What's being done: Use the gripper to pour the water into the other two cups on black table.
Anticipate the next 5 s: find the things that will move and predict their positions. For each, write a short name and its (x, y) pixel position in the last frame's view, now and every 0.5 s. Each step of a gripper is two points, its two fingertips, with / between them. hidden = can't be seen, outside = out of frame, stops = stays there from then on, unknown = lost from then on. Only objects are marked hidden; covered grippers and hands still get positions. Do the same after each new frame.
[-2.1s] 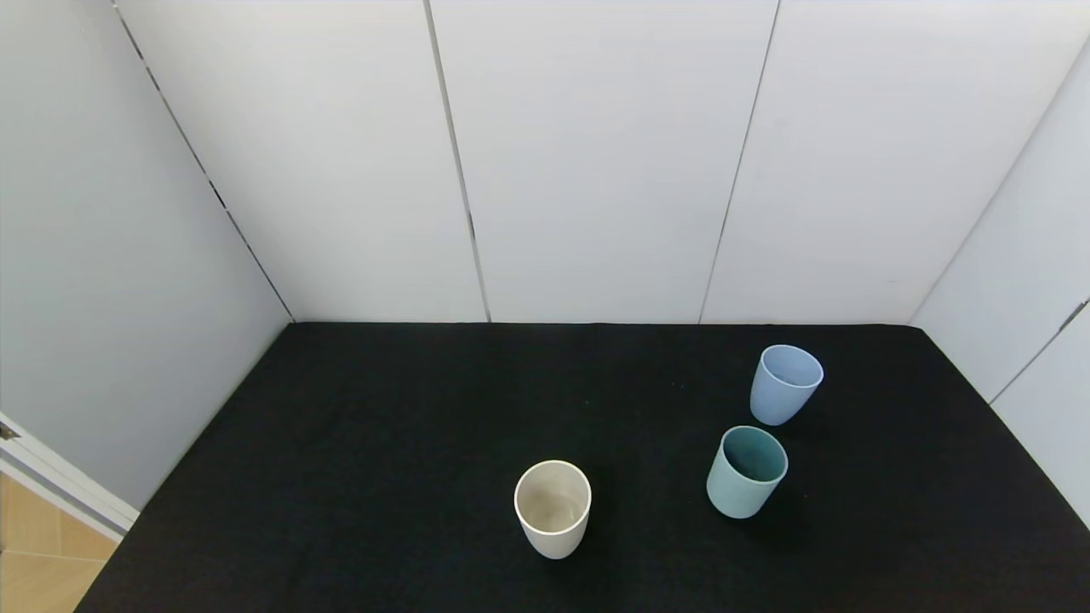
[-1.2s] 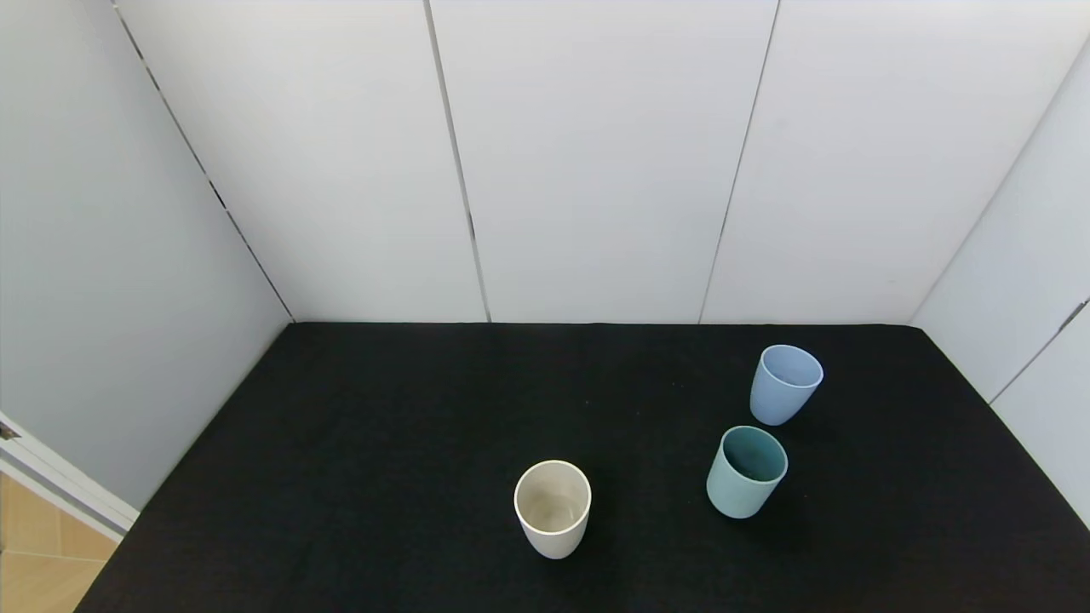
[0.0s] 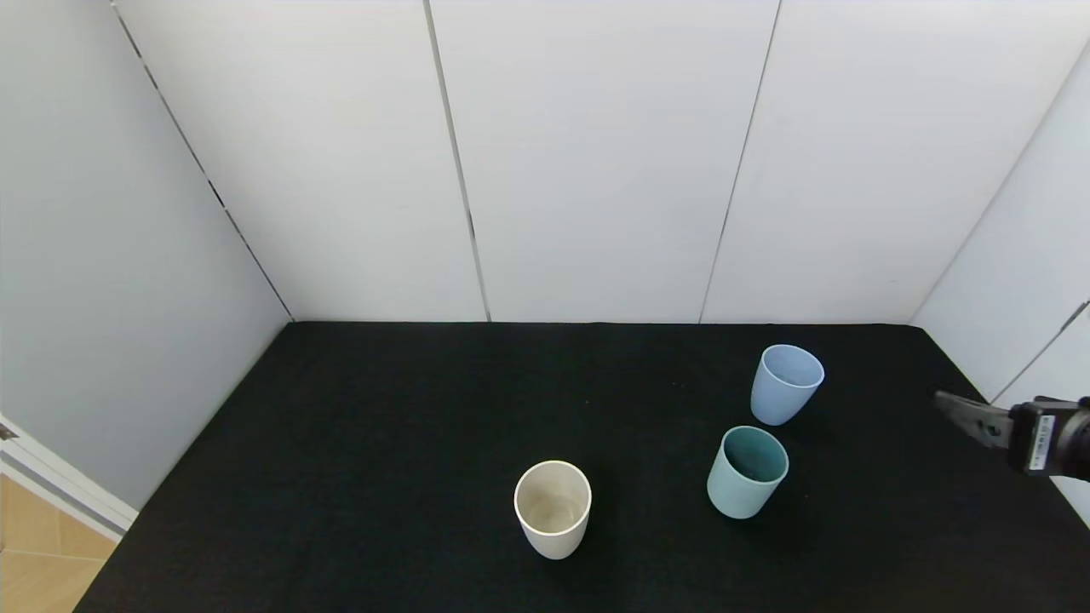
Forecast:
light blue cup: (785, 385) (785, 385) (785, 385) (785, 385) (785, 385) (785, 385) (785, 385) (786, 384) (787, 383) (793, 376) (806, 362)
robot's right gripper: (939, 401)/(1034, 404) (876, 447)/(954, 445) (861, 450)/(935, 445) (829, 454)/(898, 442) (797, 438)/(861, 426) (777, 418)/(837, 406) (765, 402)/(823, 391) (760, 396)/(817, 385) (758, 391)/(812, 381) (765, 389)/(806, 382) (778, 371)/(821, 364)

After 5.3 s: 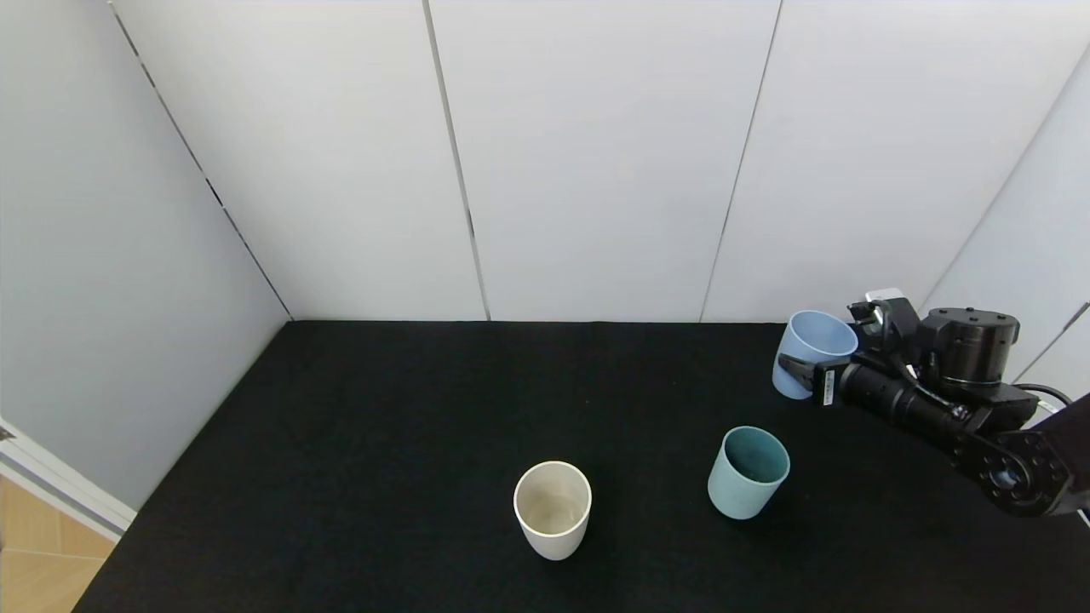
light blue cup: (812, 354) (845, 341) (872, 346) (903, 358) (901, 366) (886, 372) (870, 378) (852, 386) (838, 389) (833, 385) (828, 382)
robot's right gripper: (788, 359)/(833, 352) (818, 346)/(868, 336) (840, 357)/(893, 337) (872, 382)/(925, 348) (878, 396)/(927, 349) (869, 411)/(909, 356) (861, 412)/(892, 352) (845, 423)/(870, 362) (838, 419)/(857, 357) (841, 414)/(853, 351) (840, 408)/(849, 345)

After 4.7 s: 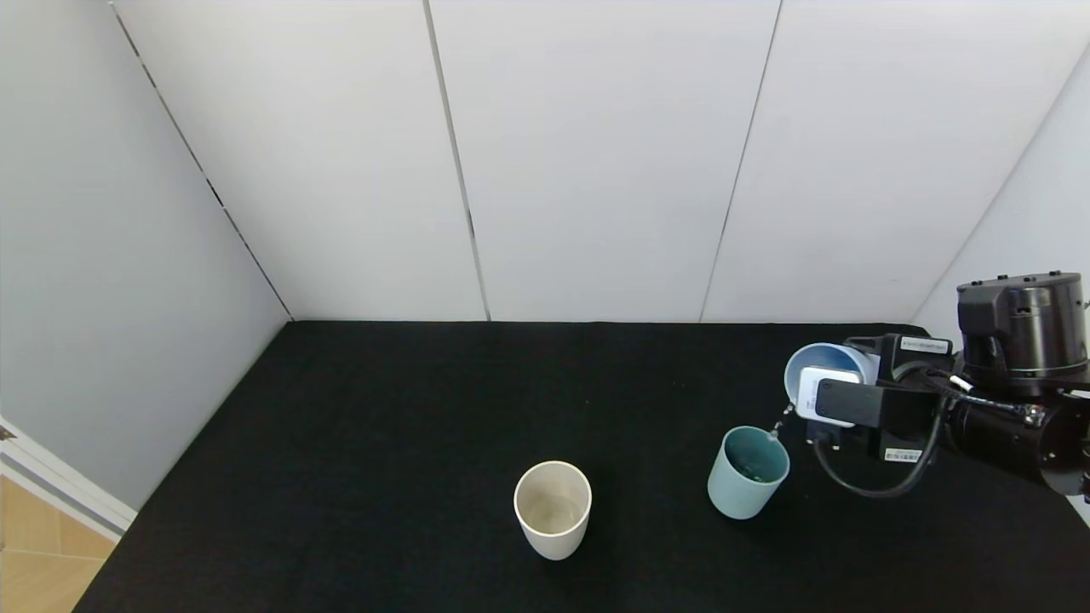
light blue cup: (831, 383) (826, 381) (821, 379) (817, 382) (815, 394) (801, 386) (728, 376) (649, 400) (626, 413) (617, 424) (608, 433)
robot's right gripper: (842, 411)/(851, 349) (834, 407)/(843, 343) (830, 406)/(835, 342) (830, 406)/(835, 342) (823, 433)/(837, 369) (804, 427)/(830, 365) (722, 415)/(754, 350) (646, 435)/(675, 368) (622, 463)/(646, 395) (619, 470)/(638, 402) (626, 462)/(638, 393)

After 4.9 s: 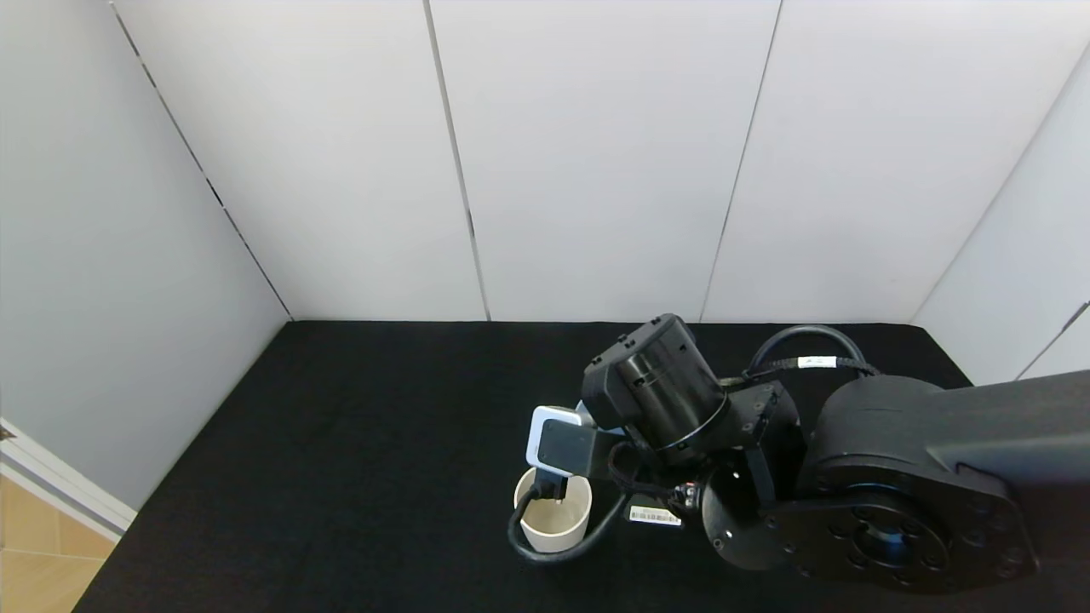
light blue cup: (610, 433) (598, 434) (599, 441) hidden hidden hidden hidden hidden (584, 400) (652, 354) (789, 302)
robot's right gripper: (625, 465)/(638, 397) (622, 460)/(628, 389) (623, 460)/(625, 388) (625, 459)/(622, 387) (626, 456)/(616, 384) (629, 451)/(614, 380) (629, 449)/(613, 378) (610, 436)/(602, 364) (595, 440)/(607, 365) (646, 399)/(672, 324) (778, 337)/(825, 272)

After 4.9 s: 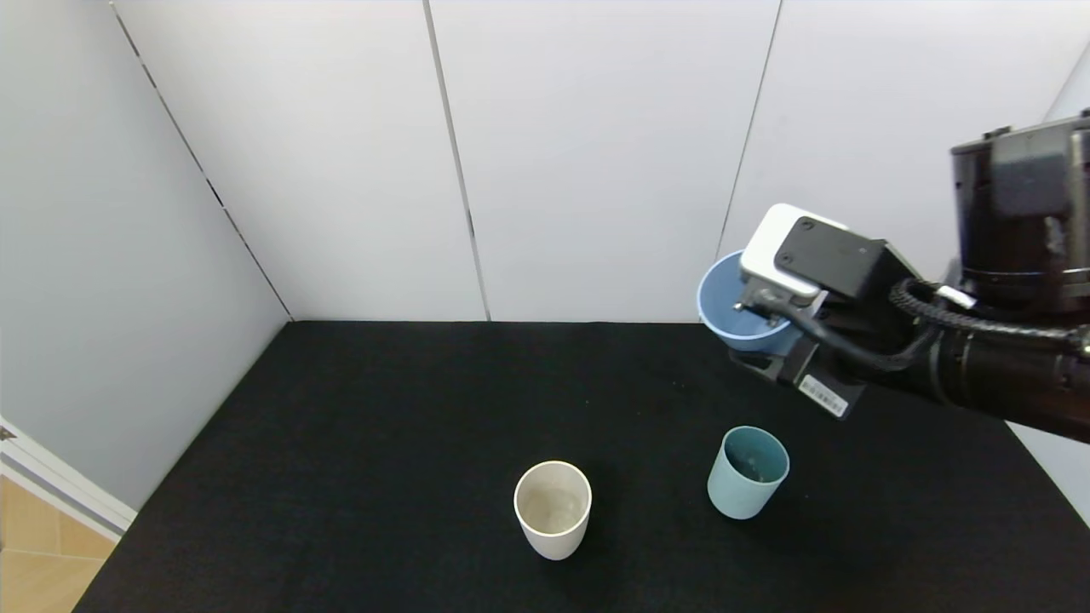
light blue cup: (751, 308) (893, 286) (972, 284) (990, 292) (947, 306) (882, 363) (854, 389) (845, 405) (837, 413) (834, 418) (838, 424)
robot's right gripper: (741, 349)/(783, 282) (869, 308)/(930, 263) (932, 304)/(994, 278) (952, 305)/(1014, 292) (911, 318)/(969, 306) (846, 374)/(894, 363) (828, 396)/(873, 387) (820, 411)/(864, 402) (813, 417)/(856, 407) (810, 424)/(851, 415) (805, 425)/(855, 414)

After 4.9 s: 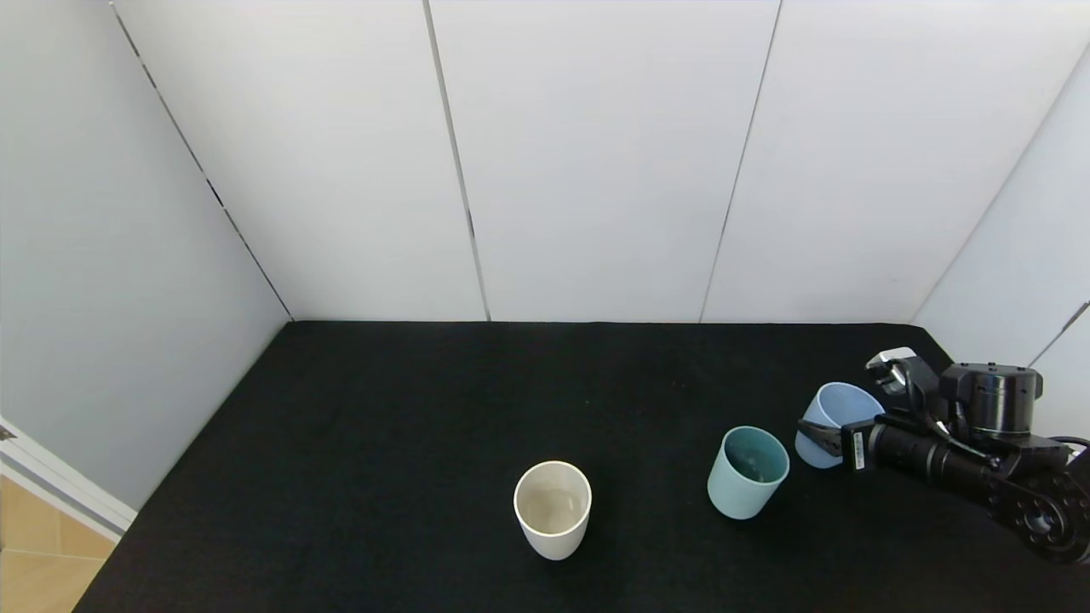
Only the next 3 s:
robot's right gripper: (806, 426)/(855, 415) (806, 416)/(862, 404) (824, 386)/(888, 370) (888, 401)/(965, 382) (1008, 482)/outside outside outside

